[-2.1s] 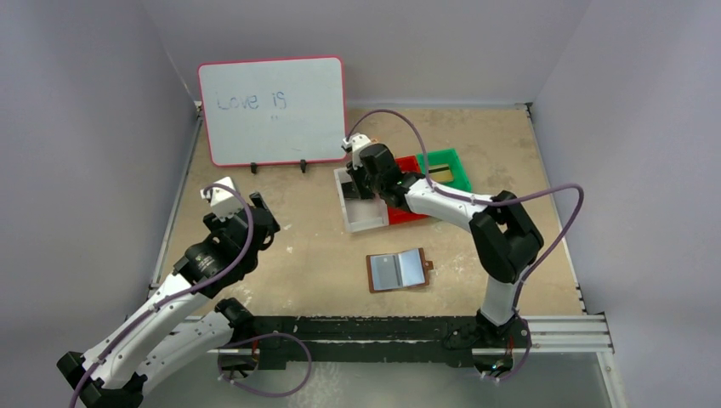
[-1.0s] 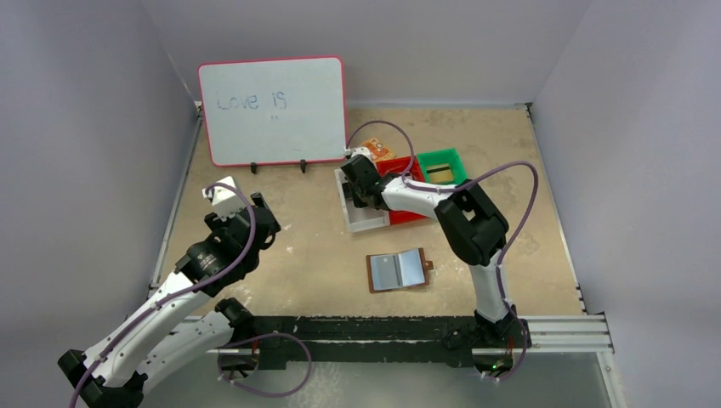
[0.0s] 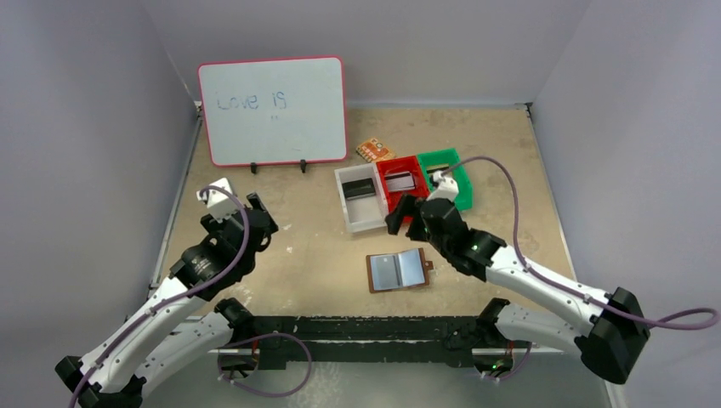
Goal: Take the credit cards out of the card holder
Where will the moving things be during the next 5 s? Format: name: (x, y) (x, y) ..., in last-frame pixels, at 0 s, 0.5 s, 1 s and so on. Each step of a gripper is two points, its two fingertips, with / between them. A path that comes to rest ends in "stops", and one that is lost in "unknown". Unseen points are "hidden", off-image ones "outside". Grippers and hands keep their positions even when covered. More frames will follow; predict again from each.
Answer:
brown card holder: (398, 271) (398, 271) (398, 271) (391, 271) (386, 272) (385, 272) (374, 272) (370, 271) stops
robot's left gripper: (240, 224)/(265, 211) (238, 224)/(262, 211) (237, 224)/(262, 211) (238, 224)/(263, 212) (255, 225)/(279, 215) (276, 232)/(299, 223) (273, 232)/(296, 223) (306, 242)/(326, 235) (343, 261)/(361, 255) stops
robot's right gripper: (387, 217)/(416, 220) (384, 264)/(402, 265) (377, 275)/(395, 275) (381, 274)/(387, 274) (389, 271)/(389, 271) (371, 266)/(389, 263) (369, 270)/(375, 268) (373, 268)/(373, 268) stops

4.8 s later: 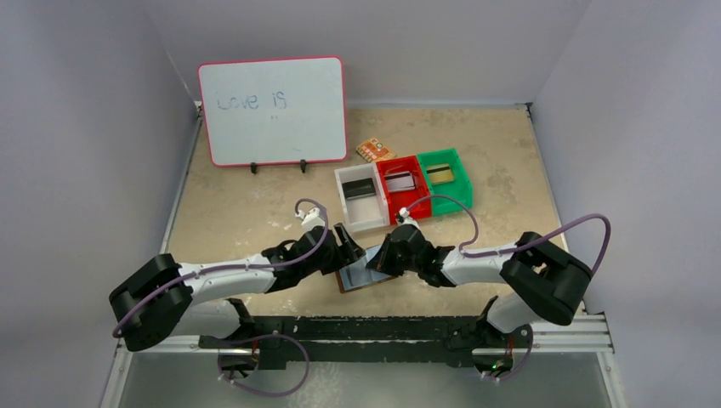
robot's left gripper: (347, 260)/(364, 252) (352, 262)/(367, 254) (364, 259)/(375, 254) (343, 246)/(353, 240) (316, 245)/(327, 238) (314, 246)/(325, 239) (317, 247)/(328, 239) (319, 246)/(330, 239) (329, 251)/(340, 245) (343, 256)/(355, 250) (337, 257)/(349, 251)
robot's right gripper: (369, 266)/(369, 266) (369, 266)/(369, 266) (384, 262)/(391, 264) (387, 261)/(396, 262) (359, 267)/(376, 264) (361, 270)/(381, 266) (361, 274)/(382, 271) (360, 273)/(365, 272) (359, 272)/(359, 272) stops

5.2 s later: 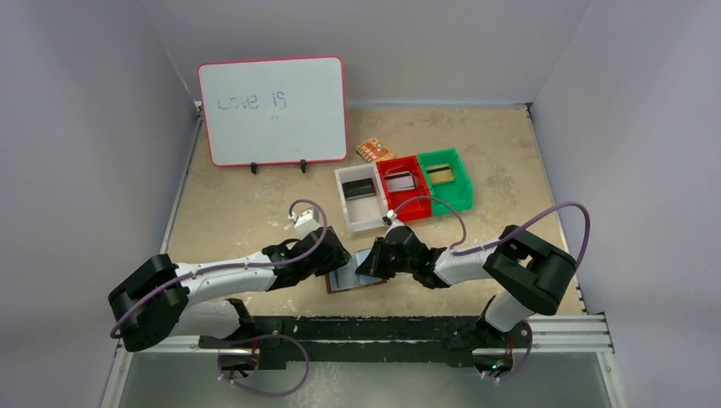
brown card holder: (356, 269) (357, 270) (359, 270) (365, 271) (367, 271) (367, 271) (367, 271) (368, 270) (371, 268) (377, 266) (383, 263)
robot's left gripper: (337, 261)/(349, 255) (342, 259)/(354, 253) (348, 262)/(358, 255) (353, 263)/(363, 257) (354, 263)/(364, 257) (354, 263)/(364, 257) (354, 263)/(364, 256) (353, 263)/(363, 257) (351, 263)/(361, 257) (343, 253)/(359, 242) (347, 251)/(360, 242)
robot's right gripper: (359, 272)/(359, 272) (358, 272)/(358, 272) (360, 271)/(362, 271) (379, 264)/(388, 266) (374, 263)/(383, 262) (361, 288)/(368, 279) (351, 288)/(359, 276) (356, 280)/(361, 274) (363, 271)/(363, 271) (366, 272)/(366, 272) (384, 271)/(384, 271)

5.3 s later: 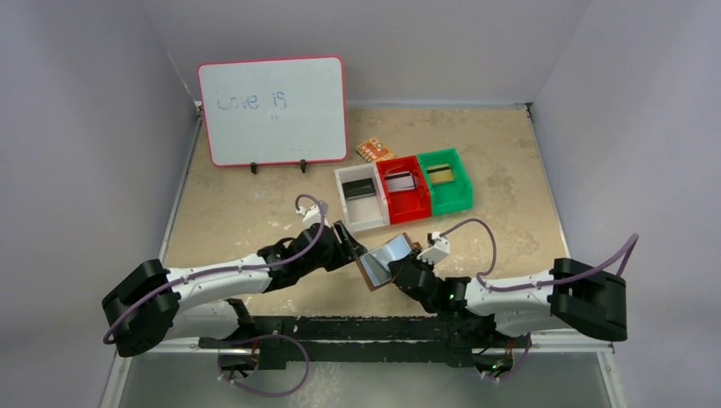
brown card holder: (388, 261) (388, 262) (389, 263) (389, 265) (387, 268) (386, 269) (387, 271) (388, 271) (387, 272) (385, 275) (383, 278)
robot's left gripper: (353, 256)/(365, 250) (371, 258)/(377, 256) (387, 262)/(391, 261) (400, 258)/(405, 257) (401, 262)/(406, 262) (383, 250)/(390, 249) (350, 260)/(361, 257) (360, 271)/(372, 269) (360, 272)/(371, 270) (361, 272)/(366, 272) (364, 269)/(365, 269)
robot's right gripper: (390, 264)/(390, 264) (394, 256)/(394, 256) (400, 261)/(400, 261) (409, 255)/(416, 261) (424, 255)/(425, 256) (407, 244)/(408, 244) (382, 258)/(386, 258) (380, 264)/(384, 264) (382, 270)/(385, 271) (383, 276)/(385, 276) (382, 278)/(384, 279)

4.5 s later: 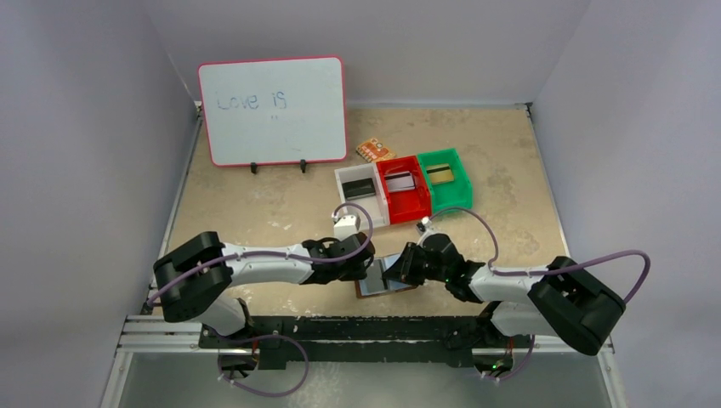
robot's left gripper: (361, 272)/(365, 272) (364, 269)/(365, 269) (363, 268)/(363, 268) (362, 267)/(366, 267) (366, 271)/(371, 271) (366, 271)/(368, 271) (370, 271)/(370, 271) (369, 271)/(371, 271) (365, 264)/(369, 264) (381, 266)/(384, 266) (379, 269)/(383, 268)

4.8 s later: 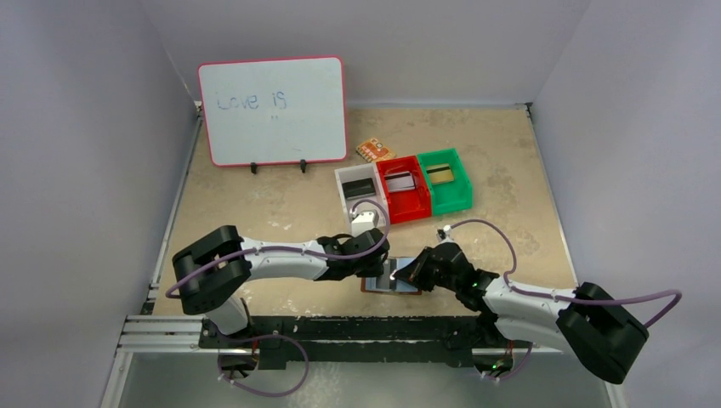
black credit card: (386, 274) (388, 274) (388, 272) (390, 272) (392, 272) (394, 270) (396, 268) (397, 266) (399, 258) (385, 245) (362, 251)
robot's left gripper: (379, 268)/(383, 268) (380, 270)/(383, 269) (379, 269)/(382, 268) (380, 270)/(382, 269) (385, 274)/(385, 274) (384, 273)/(384, 273) (387, 273)/(387, 273) (387, 273)/(387, 273) (377, 273)/(381, 273) (348, 241)/(360, 238) (333, 221)/(351, 223)
robot's right gripper: (396, 275)/(396, 275) (394, 273)/(396, 274) (395, 273)/(395, 273) (403, 272)/(403, 272) (398, 270)/(402, 273) (399, 269)/(400, 269) (397, 267)/(399, 269) (398, 269)/(400, 271) (402, 263)/(402, 263) (395, 245)/(395, 245) (367, 253)/(367, 253)

